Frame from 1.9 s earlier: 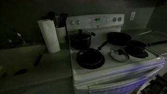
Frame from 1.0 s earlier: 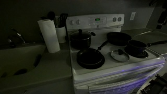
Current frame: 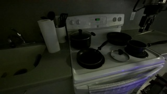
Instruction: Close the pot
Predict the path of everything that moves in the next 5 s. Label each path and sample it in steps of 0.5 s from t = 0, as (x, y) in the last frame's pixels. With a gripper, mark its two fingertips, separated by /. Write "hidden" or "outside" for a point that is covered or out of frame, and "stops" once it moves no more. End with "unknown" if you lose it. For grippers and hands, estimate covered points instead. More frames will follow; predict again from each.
black robot gripper: (140, 32)/(147, 30) (133, 36)/(143, 34) (121, 38)/(133, 39) (119, 41)/(130, 42) (118, 45)/(128, 45) (117, 49)/(128, 49) (120, 51)/(131, 51) (120, 51)/(131, 52) (118, 52)/(129, 52) (116, 52)/(126, 52) (114, 52)/(123, 53)

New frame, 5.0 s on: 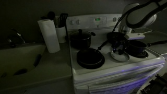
small glass lid with black knob: (120, 56) (120, 56) (120, 56) (120, 56) (120, 56) (120, 56) (121, 54) (123, 47) (125, 40) (130, 37) (138, 37)
black robot gripper: (114, 52)/(123, 53) (115, 53)/(124, 53) (116, 54)/(125, 53) (117, 54)/(125, 54) (118, 54)/(123, 53) (119, 53)/(122, 53) (120, 51)/(123, 50) (123, 44)/(126, 43) (125, 38)/(128, 37) (130, 34)/(132, 33) (138, 35)/(141, 34)

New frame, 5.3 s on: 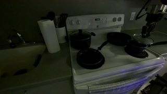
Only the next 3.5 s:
small glass lid with black knob: (143, 39) (141, 41) (139, 42) (138, 43) (138, 43) stops
black robot gripper: (143, 37)/(145, 36) (141, 39)/(143, 38) (139, 40)/(142, 39) (138, 41)/(141, 40) (138, 41)/(140, 40) (138, 40)/(140, 38) (138, 39)/(140, 37) (139, 38)/(139, 36)

